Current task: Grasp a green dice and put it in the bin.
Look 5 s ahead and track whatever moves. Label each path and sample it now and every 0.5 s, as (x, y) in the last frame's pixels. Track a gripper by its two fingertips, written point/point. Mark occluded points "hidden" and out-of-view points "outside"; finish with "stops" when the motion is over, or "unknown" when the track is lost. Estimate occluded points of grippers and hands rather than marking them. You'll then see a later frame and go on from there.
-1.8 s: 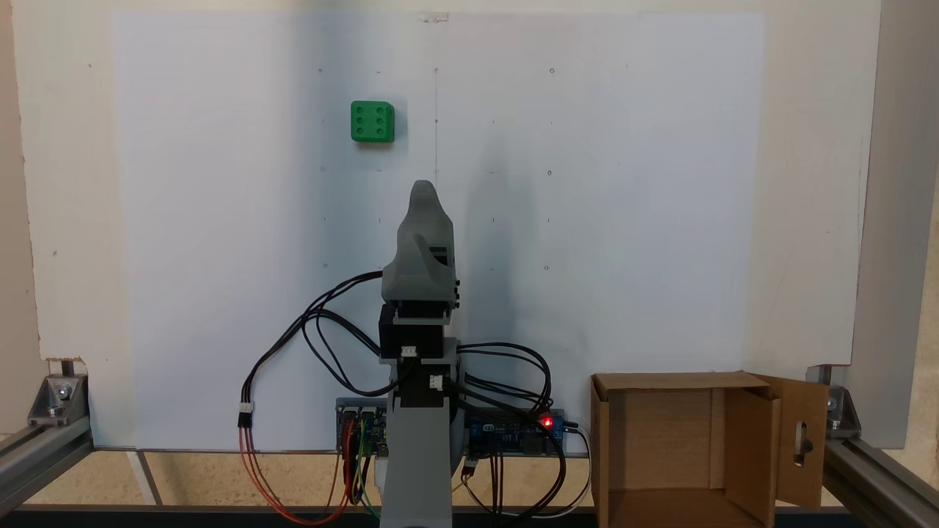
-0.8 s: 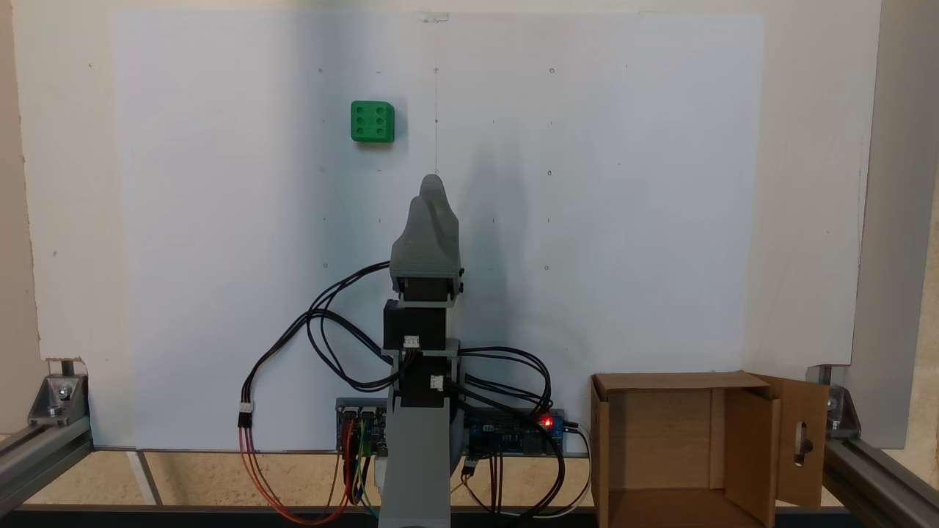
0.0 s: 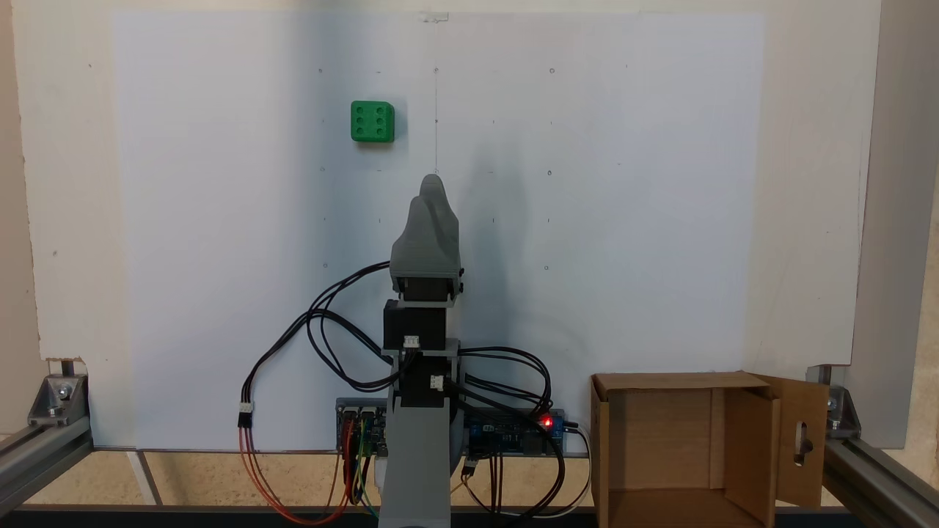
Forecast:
gripper: (410, 247)/(421, 214) (408, 191)/(424, 178) (404, 121)/(423, 144) (397, 139)/(406, 192) (345, 78)/(348, 148) (318, 44)/(324, 115) (311, 24)/(318, 95) (319, 27)/(325, 96) (330, 27)/(334, 92) (350, 37)/(350, 100) (359, 41)/(358, 102)

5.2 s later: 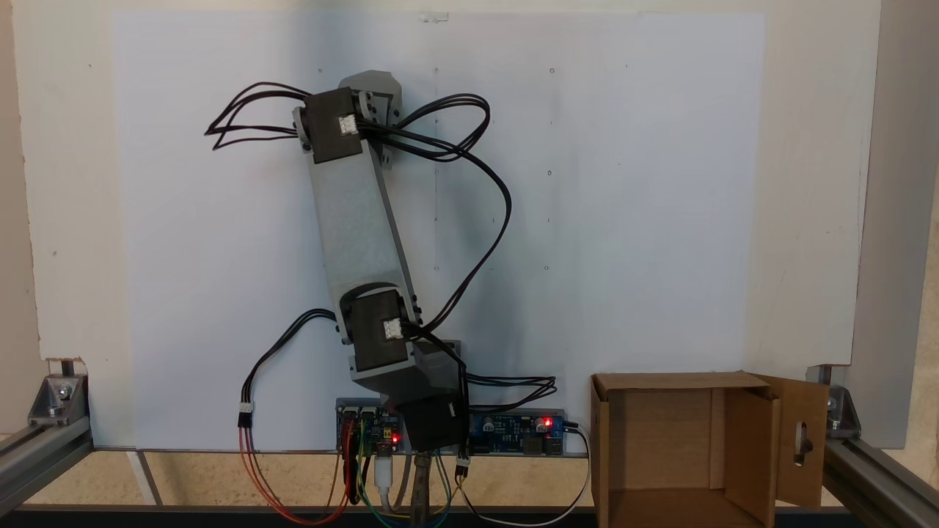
green dice: hidden hidden hidden hidden hidden (618, 326) (651, 428) (676, 448) (687, 447) stops
gripper: (361, 42)/(359, 103) (360, 38)/(359, 98) (359, 55)/(359, 96) (366, 80)/(366, 109) (400, 101)/(393, 131) (656, 224)/(628, 241) (734, 474)/(700, 472) (759, 473)/(727, 470) (825, 513)/(758, 489) (831, 253)/(756, 252) (476, 133)/(467, 157)

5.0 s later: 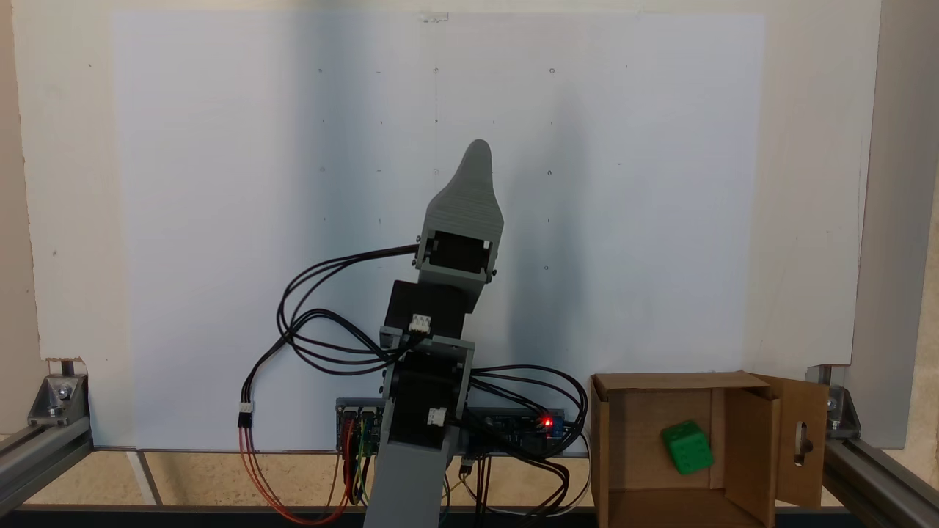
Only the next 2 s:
gripper: (476, 133)/(467, 157) (421, 160)/(423, 139) (394, 192)/(403, 158) (405, 271)/(418, 219) (410, 303)/(426, 247)

